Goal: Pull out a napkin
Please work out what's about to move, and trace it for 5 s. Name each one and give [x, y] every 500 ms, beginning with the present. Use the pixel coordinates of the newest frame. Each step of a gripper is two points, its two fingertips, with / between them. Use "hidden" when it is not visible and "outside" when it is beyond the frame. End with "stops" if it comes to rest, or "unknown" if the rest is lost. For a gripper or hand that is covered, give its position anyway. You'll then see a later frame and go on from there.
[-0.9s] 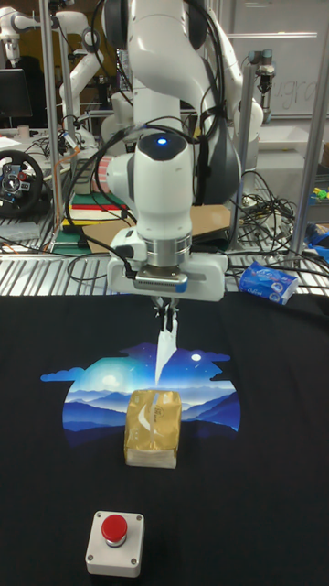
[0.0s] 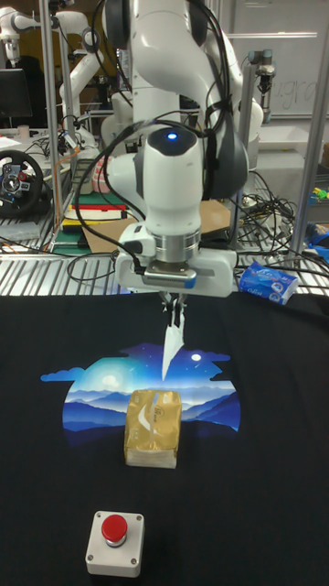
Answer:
white napkin: [173, 338] [177, 340] [177, 341] [176, 342] [176, 342] [177, 345] [186, 356] [194, 367] [206, 384] [220, 401] [220, 401]
robot gripper: [170, 326]/[178, 328] [174, 328]/[181, 329] [175, 329]/[182, 330] [176, 330]/[183, 330] [176, 330]/[183, 330] [174, 330]/[184, 330] [167, 330]/[191, 330] [159, 329]/[198, 331] [156, 329]/[202, 331] [153, 329]/[205, 331] [153, 329]/[205, 331]

